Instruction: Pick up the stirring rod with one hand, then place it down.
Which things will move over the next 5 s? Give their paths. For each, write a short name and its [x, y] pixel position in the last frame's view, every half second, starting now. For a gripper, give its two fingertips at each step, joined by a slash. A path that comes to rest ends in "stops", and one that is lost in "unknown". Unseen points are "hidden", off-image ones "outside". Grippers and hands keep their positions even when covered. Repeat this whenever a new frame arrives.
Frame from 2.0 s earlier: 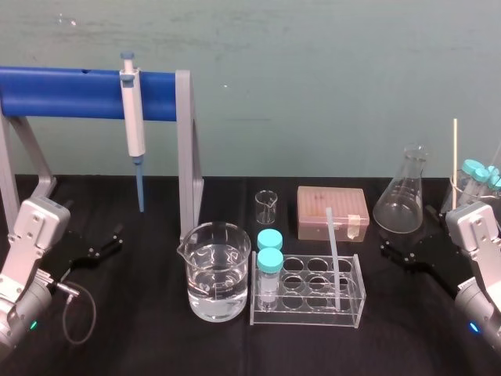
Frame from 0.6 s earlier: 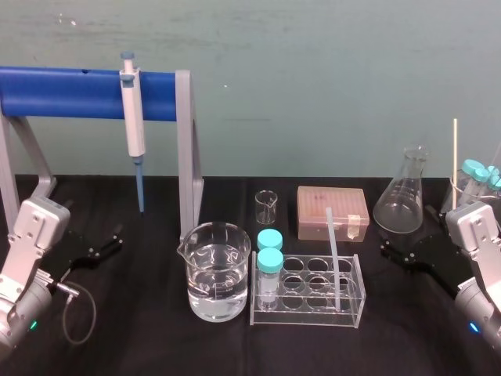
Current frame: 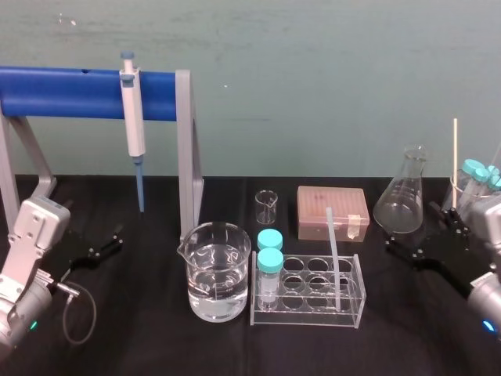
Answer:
translucent white stirring rod: [333, 258] [333, 258] [333, 258] [333, 258] [333, 258] [333, 258] [334, 258] [335, 257] [337, 254] [343, 250] [360, 215]
robot's right gripper: [383, 231]/[426, 210] [367, 250]/[403, 228] [337, 266]/[367, 236] [308, 247]/[339, 217] [299, 249]/[329, 219] [300, 249]/[331, 219] [306, 242]/[324, 224] [315, 237]/[320, 232] [317, 230]/[320, 227] [328, 228]/[331, 225] [343, 194]/[346, 192]

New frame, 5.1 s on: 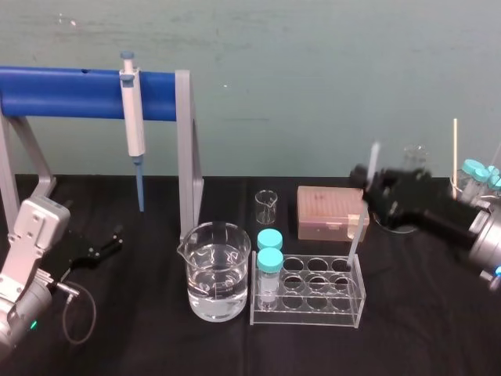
translucent white stirring rod: [364, 204] [380, 171] [378, 177] [376, 181] [374, 183] [372, 185] [371, 187] [366, 200] [358, 219] [354, 230] [351, 238]
robot's right gripper: [350, 178]/[353, 175] [366, 143]/[369, 140] [366, 150]/[368, 147] [363, 154]/[366, 151] [361, 156]/[364, 153] [358, 157]/[361, 154] [357, 160]/[360, 157] [352, 174]/[355, 172] [344, 197]/[347, 194] [337, 204]/[339, 201] [338, 214]/[341, 211]

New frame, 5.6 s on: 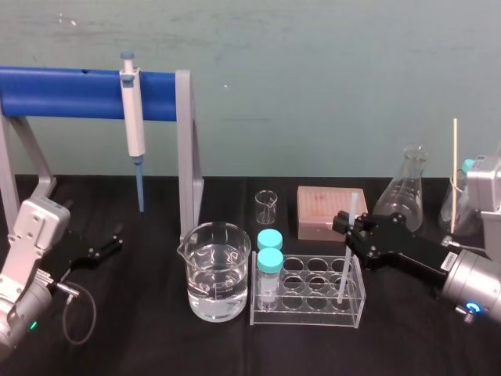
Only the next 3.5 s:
translucent white stirring rod: [348, 248] [346, 257] [344, 260] [339, 261] [330, 263] stops
robot's right gripper: [334, 224]/[336, 221] [329, 236]/[331, 233] [329, 237]/[332, 234] [322, 240]/[333, 228] [315, 246]/[339, 221] [363, 198]/[402, 181] [384, 234]/[427, 225] [385, 231]/[427, 222]

